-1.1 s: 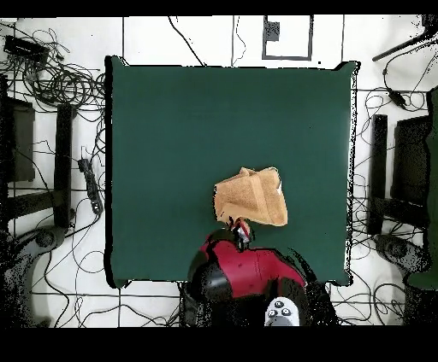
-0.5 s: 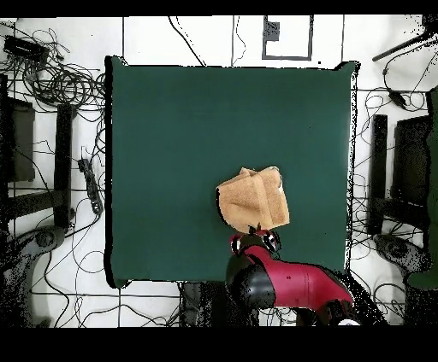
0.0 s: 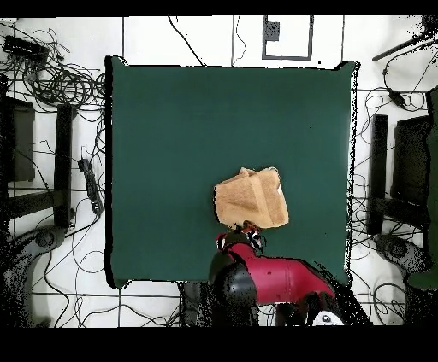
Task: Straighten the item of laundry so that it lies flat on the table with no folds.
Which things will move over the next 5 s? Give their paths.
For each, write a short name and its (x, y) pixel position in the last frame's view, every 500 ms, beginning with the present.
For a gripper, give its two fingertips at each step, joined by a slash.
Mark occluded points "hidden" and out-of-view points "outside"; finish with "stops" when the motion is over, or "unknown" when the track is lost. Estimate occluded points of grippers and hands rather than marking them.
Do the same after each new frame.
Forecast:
orange towel: (251, 199) (250, 199) (250, 200) (250, 200) (250, 200) (250, 200) (250, 200) (250, 200) (247, 195) (239, 178) (235, 166)
gripper: (241, 225)/(241, 225) (236, 224)/(236, 224) (236, 222)/(236, 222) (235, 224)/(235, 224) (235, 227)/(235, 227) (237, 225)/(237, 225) (238, 221)/(238, 221) (238, 217)/(238, 217) (236, 193)/(236, 193) (226, 157)/(226, 157) (223, 152)/(223, 152)

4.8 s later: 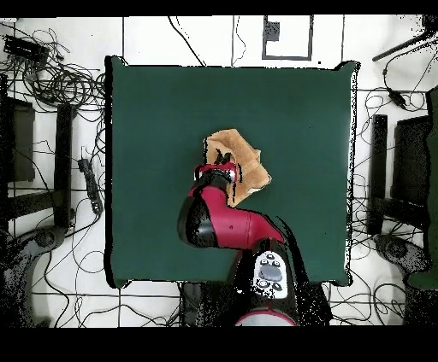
orange towel: (235, 167) (235, 164) (235, 161) (233, 160) (232, 157) (231, 158) (229, 159) (228, 161) (226, 162) stops
gripper: (224, 153)/(224, 153) (223, 150)/(223, 150) (225, 146)/(225, 146) (225, 153)/(225, 153) (222, 149)/(222, 149) (214, 150)/(214, 150) (205, 153)/(205, 153) (199, 154)/(199, 154) (187, 158)/(187, 158) (179, 159)/(179, 159) (175, 156)/(175, 156)

